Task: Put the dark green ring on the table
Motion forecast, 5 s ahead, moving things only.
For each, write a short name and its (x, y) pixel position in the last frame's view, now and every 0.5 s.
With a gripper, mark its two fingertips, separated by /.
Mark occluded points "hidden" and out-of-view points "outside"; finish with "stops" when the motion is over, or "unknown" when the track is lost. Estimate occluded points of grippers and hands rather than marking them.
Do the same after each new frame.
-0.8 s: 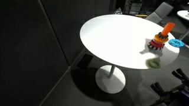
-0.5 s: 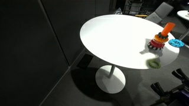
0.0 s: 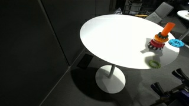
gripper: outside outside/(181, 13) outside/(179, 26) outside/(179, 31) outside/(178, 33) (186, 32)/(175, 35) (180, 34)/(170, 37) (176, 34)/(166, 37) (174, 35)/(164, 37) (172, 34)/(162, 37) (170, 35)/(160, 37)

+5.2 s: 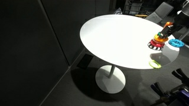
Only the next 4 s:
dark green ring: (163, 35) (163, 33) (166, 27) (169, 21) (168, 22) (165, 28) (158, 42) (148, 56) (143, 57)
gripper: (167, 36)/(160, 38) (167, 35)/(160, 36) (170, 28)/(163, 30) (174, 22)/(167, 23) (173, 24)/(165, 25) (170, 32)/(163, 33) (169, 35)/(160, 36) (172, 36)/(162, 37) (177, 35)/(167, 37)

